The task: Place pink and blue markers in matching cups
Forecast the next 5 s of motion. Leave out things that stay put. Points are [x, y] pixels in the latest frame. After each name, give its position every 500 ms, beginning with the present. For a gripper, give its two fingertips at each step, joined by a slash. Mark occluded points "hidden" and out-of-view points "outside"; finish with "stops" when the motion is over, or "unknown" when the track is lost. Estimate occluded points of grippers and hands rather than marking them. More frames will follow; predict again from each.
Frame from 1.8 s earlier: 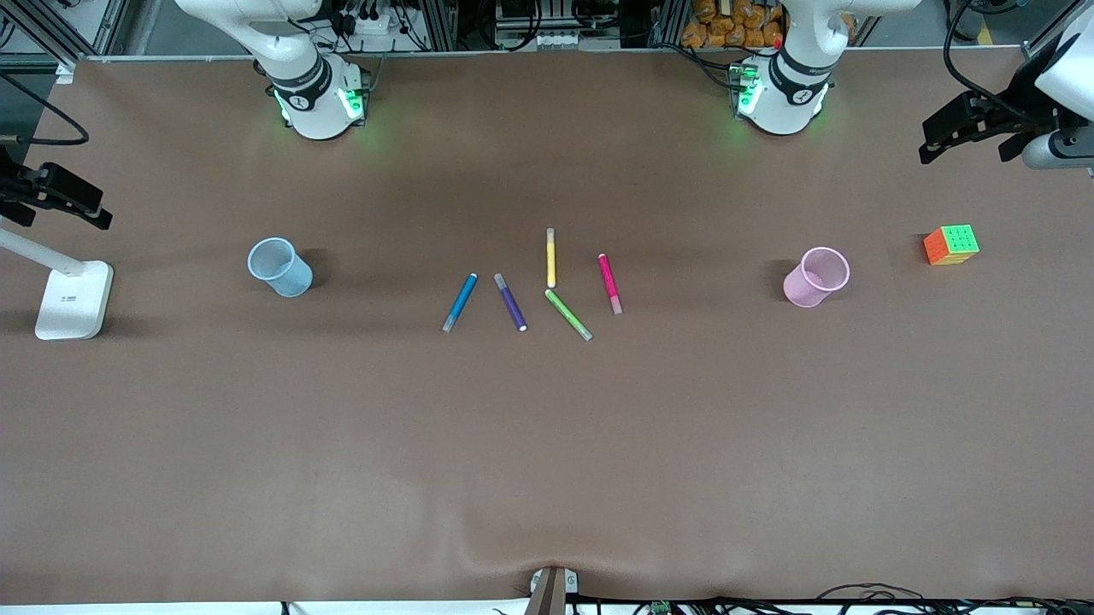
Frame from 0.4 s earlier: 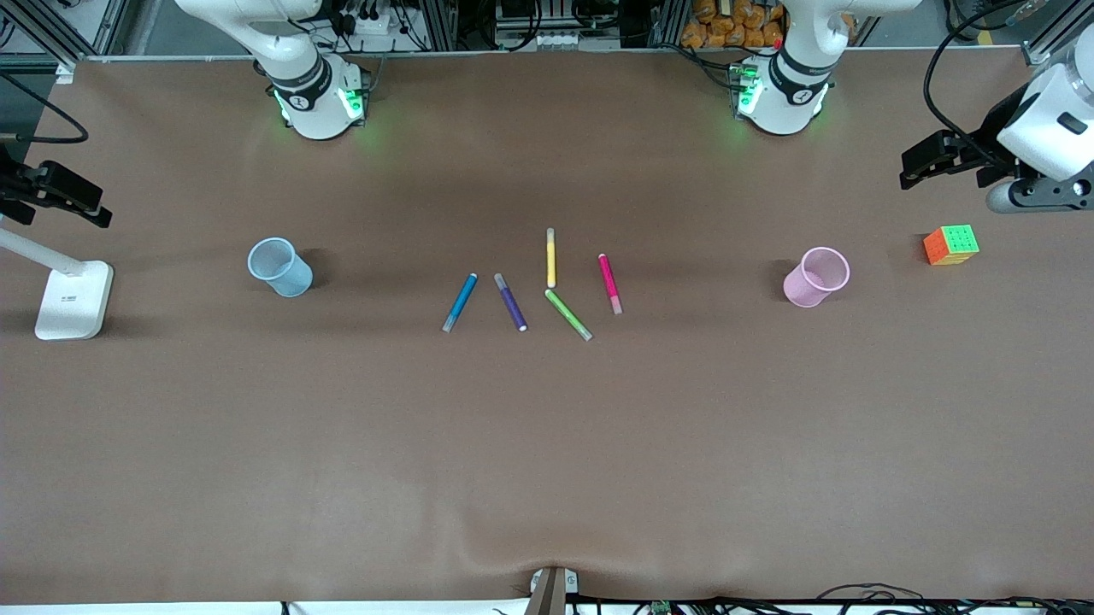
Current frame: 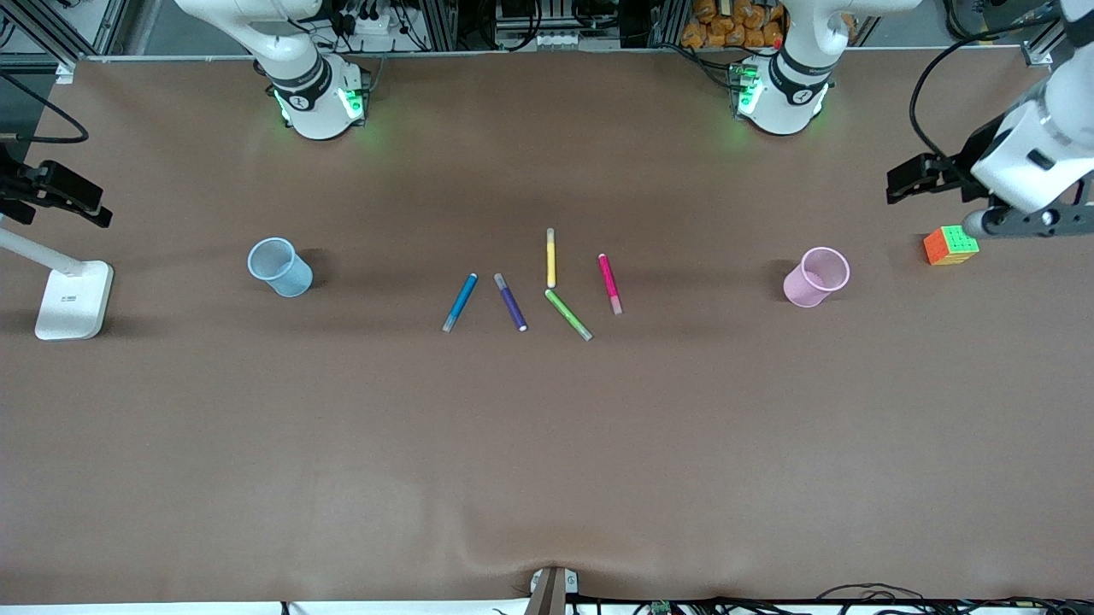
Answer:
robot's left gripper: [896, 203]/[966, 199] [862, 225]/[928, 224] [787, 234]/[850, 235] [735, 256]/[791, 256] [689, 259]/[742, 257] [637, 282]/[685, 276] [607, 295]/[651, 284] [598, 297]/[629, 287] [599, 298]/[621, 291] stops
robot's right gripper: [34, 218]/[106, 221] [34, 218]/[106, 221] [34, 218]/[106, 221] [34, 218]/[106, 221] [43, 226]/[114, 228] [75, 254]/[141, 256] [117, 298]/[178, 299] [171, 326]/[230, 323] [256, 320]/[306, 331] [333, 315]/[379, 334] [398, 316]/[439, 336]

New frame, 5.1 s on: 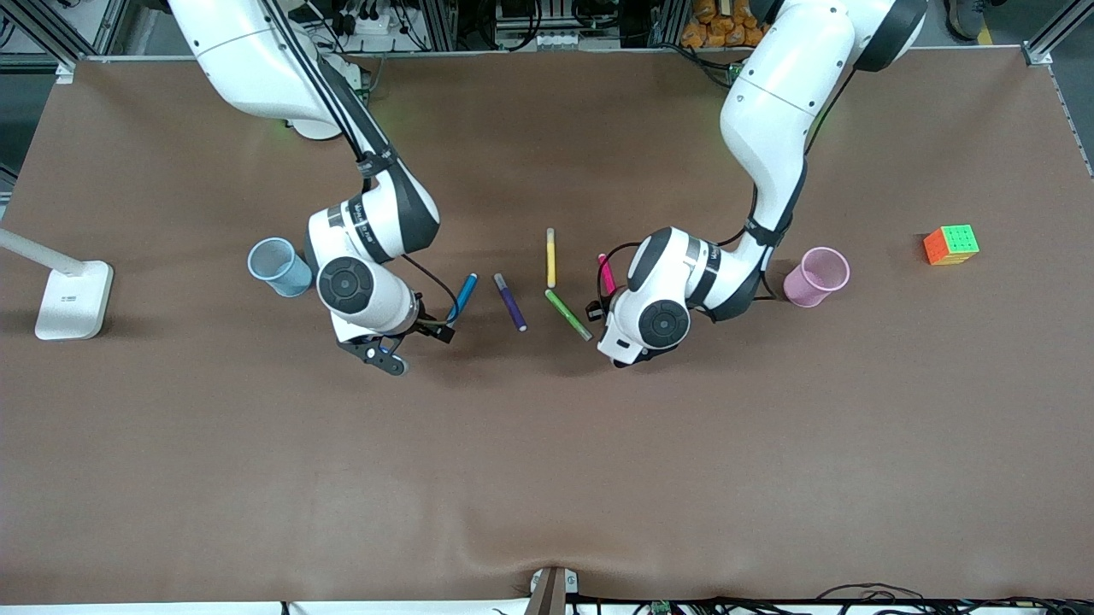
pink marker: [610, 284] [626, 287] [707, 293] [765, 291] [812, 283] [858, 276] [856, 277] [845, 280] [833, 282] [825, 281] [822, 280]
blue marker: [460, 302] [460, 302] [460, 302] [442, 300] [414, 295] [387, 291] [347, 283] [305, 275] [266, 267] [273, 271] [275, 273]
robot's left gripper: [603, 304]/[619, 298] [612, 299]/[619, 297] [703, 311]/[712, 307] [821, 315]/[831, 310] [865, 304]/[875, 300] [876, 287]/[885, 284] [859, 290]/[868, 287] [851, 291]/[859, 288] [843, 296]/[851, 293] [837, 302]/[874, 291] [886, 289]/[946, 279]
robot's right gripper: [402, 314]/[442, 334] [418, 312]/[457, 330] [431, 313]/[459, 326] [447, 318]/[459, 324] [441, 320]/[448, 324] [386, 313]/[394, 314] [330, 286]/[340, 284] [299, 281]/[306, 274] [273, 276]/[276, 268] stops

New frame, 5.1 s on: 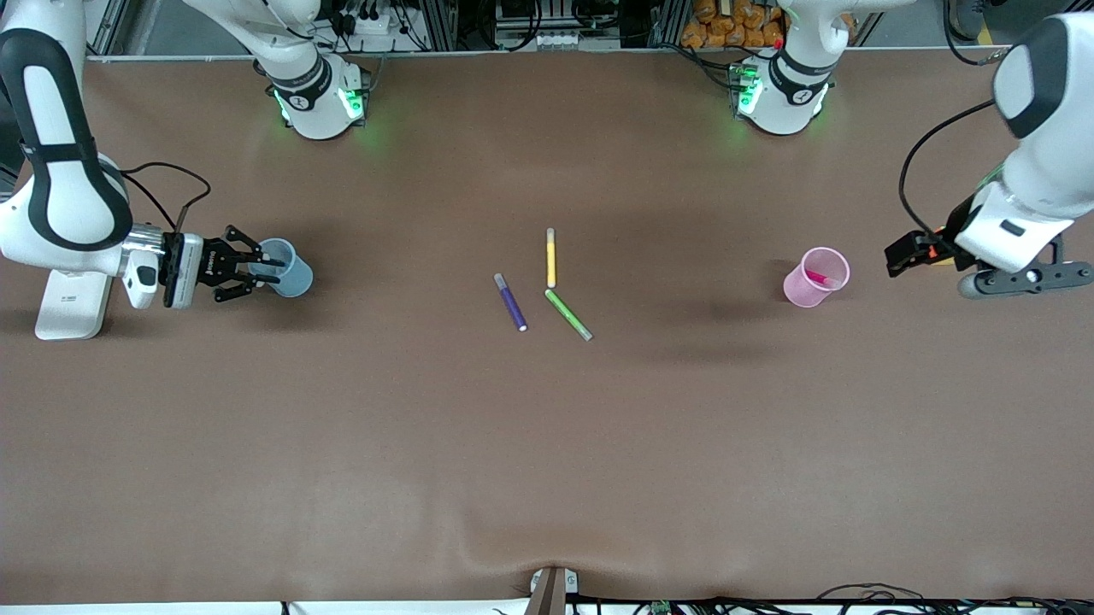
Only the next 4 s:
robot's left gripper: [897, 277]/[959, 270] [923, 238]/[992, 232] [935, 202]/[1006, 196] [932, 196]/[1003, 190] [931, 191]/[1002, 185] [923, 192]/[995, 187] [921, 192]/[993, 185] [927, 171]/[1001, 163] [932, 168]/[1008, 164]
robot's right gripper: [279, 279]/[283, 265] [241, 298]/[253, 253] [152, 304]/[175, 271] [87, 263]/[144, 255] [41, 247]/[111, 246] [18, 217]/[92, 215] [29, 197]/[101, 196] [17, 195]/[93, 196] [15, 193]/[91, 194]

